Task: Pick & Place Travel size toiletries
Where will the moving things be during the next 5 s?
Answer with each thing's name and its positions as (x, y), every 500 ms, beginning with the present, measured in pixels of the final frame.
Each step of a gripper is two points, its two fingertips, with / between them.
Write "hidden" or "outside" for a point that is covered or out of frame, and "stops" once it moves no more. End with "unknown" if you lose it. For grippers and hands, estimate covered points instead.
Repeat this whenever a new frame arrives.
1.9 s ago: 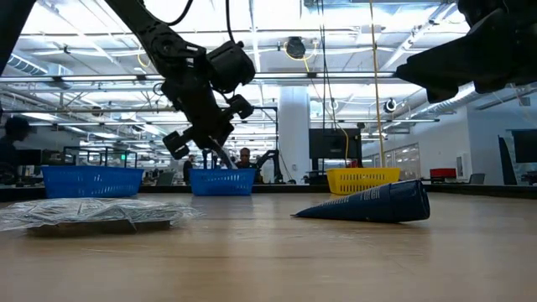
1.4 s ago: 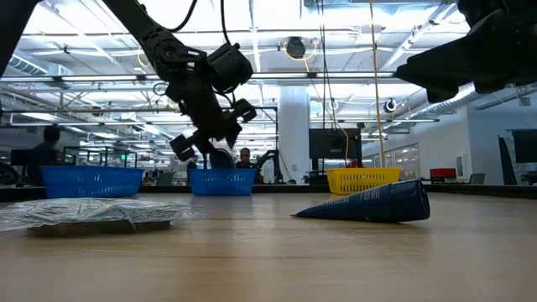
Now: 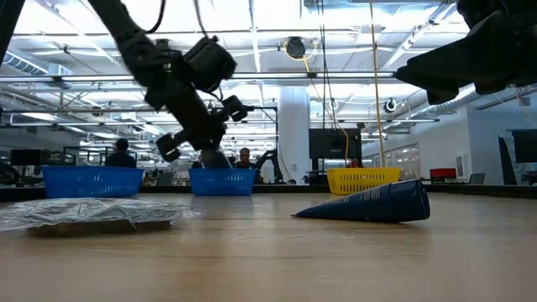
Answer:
small clear plastic toiletry packet: (216, 164) (227, 161) (228, 163) (227, 167) (226, 171) (222, 178) stops
robot's left gripper: (219, 147)/(219, 147) (226, 136)/(226, 136) (226, 157)/(228, 156) (230, 135)/(244, 124) (236, 156)/(243, 151) (226, 164)/(226, 164) (226, 168)/(226, 168) (235, 154)/(235, 153) (236, 107)/(236, 107) (225, 62)/(226, 61) (315, 108)/(317, 106)
robot's right gripper: (408, 67)/(398, 75) (406, 62)/(397, 70) (406, 61)/(397, 69) (407, 64)/(398, 73) (407, 65)/(398, 73) (407, 66)/(398, 74) (407, 66)/(398, 74) (407, 68)/(398, 76) (409, 74)/(400, 83) (455, 73)/(435, 87) (462, 84)/(422, 106)

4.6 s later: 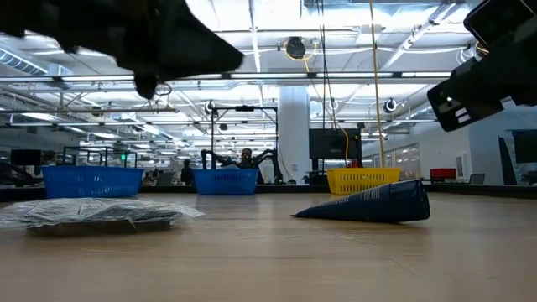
dark blue tube: (368, 203) (368, 203) (366, 203) (367, 203) (238, 121) (136, 55) hidden hidden hidden hidden hidden
robot's left gripper: (240, 62)/(241, 60) (333, 117)/(340, 115) (387, 191)/(415, 205) (372, 227)/(388, 237) (347, 182)/(353, 183) (120, 71)/(118, 62) outside outside outside outside (72, 50)/outside
robot's right gripper: (468, 72)/(445, 88) (462, 80)/(416, 104) (463, 56)/(411, 87) (463, 55)/(411, 86) outside/(427, 8) outside outside outside outside outside/(433, 1) outside/(429, 13)

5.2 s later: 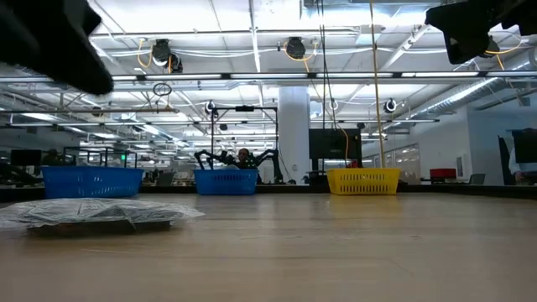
black eye mask in clear wrapper: (97, 216) (105, 213) (112, 211) (226, 158) (326, 127) (338, 148) (328, 147) (341, 91) (344, 93) (346, 85) (349, 86)
robot's left gripper: (110, 82)/(30, 42) (142, 209)/(102, 251) (140, 223)/(134, 235) (247, 119)/(247, 119) (346, 68)/(348, 66) (351, 66)/(356, 61) (303, 57)/(322, 47) (327, 65)/(337, 109) (333, 84)/(328, 138) (314, 64)/(328, 110) (341, 61)/(354, 111)
robot's right gripper: outside/(427, 15) outside/(427, 15) outside/(427, 15) (472, 14)/(428, 44) (414, 74)/(372, 84) (381, 107)/(366, 112) (347, 129)/(346, 131) (363, 80)/(362, 85) stops

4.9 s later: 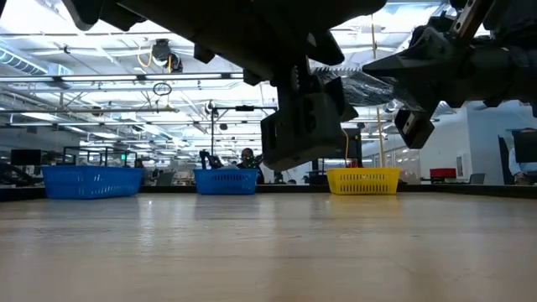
black eye mask in clear wrapper: (349, 86) (349, 84) (313, 103) (278, 122) (246, 142) (231, 162) (232, 168) (228, 170) stops
robot's left gripper: (341, 60)/(354, 111) (343, 70)/(352, 104) (326, 73)/(327, 75) (292, 104)/(293, 109) (247, 139)/(248, 141) (234, 155)/(235, 158) (234, 159)/(239, 167) (220, 139)/(228, 150) (230, 150)/(234, 152) (229, 166)/(230, 167) (251, 109)/(251, 109)
robot's right gripper: (364, 79)/(362, 85) (364, 79)/(362, 85) (382, 55)/(374, 78) (417, 44)/(405, 69) (416, 46)/(405, 70) (417, 46)/(405, 70) (417, 46)/(405, 70) (417, 49)/(406, 74) (417, 49)/(406, 73) (417, 50)/(406, 73) (421, 65)/(410, 88)

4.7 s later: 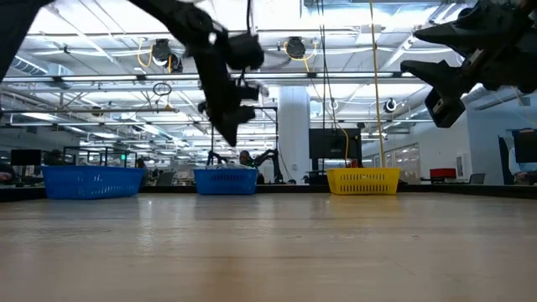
robot's left gripper: (234, 150)/(234, 150) (227, 86)/(227, 86) (121, 51)/(121, 51) (82, 55)/(81, 55) (77, 43)/(77, 43) (79, 38)/(77, 36) stops
robot's right gripper: (417, 52)/(406, 76) (424, 60)/(412, 83) (421, 61)/(409, 83) (421, 64)/(410, 86) (422, 66)/(410, 88) (423, 66)/(411, 84) (423, 69)/(423, 69) (438, 76)/(438, 76) (452, 74)/(451, 75) (451, 68)/(450, 68) (423, 92)/(422, 92)

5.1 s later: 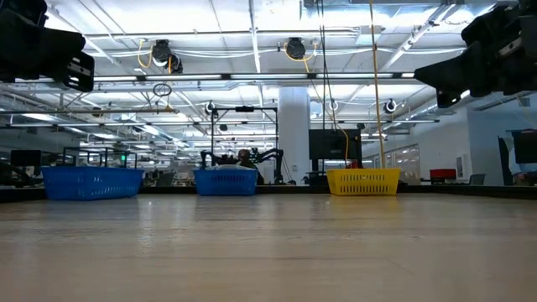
robot's left gripper: (79, 36)/(78, 36) (80, 37)/(76, 35) (80, 36)/(76, 35) (106, 59)/(105, 59) (109, 62)/(107, 61) (109, 55)/(108, 54) (109, 54)/(108, 53) (114, 57)/(111, 55) (120, 61)/(118, 60) stops

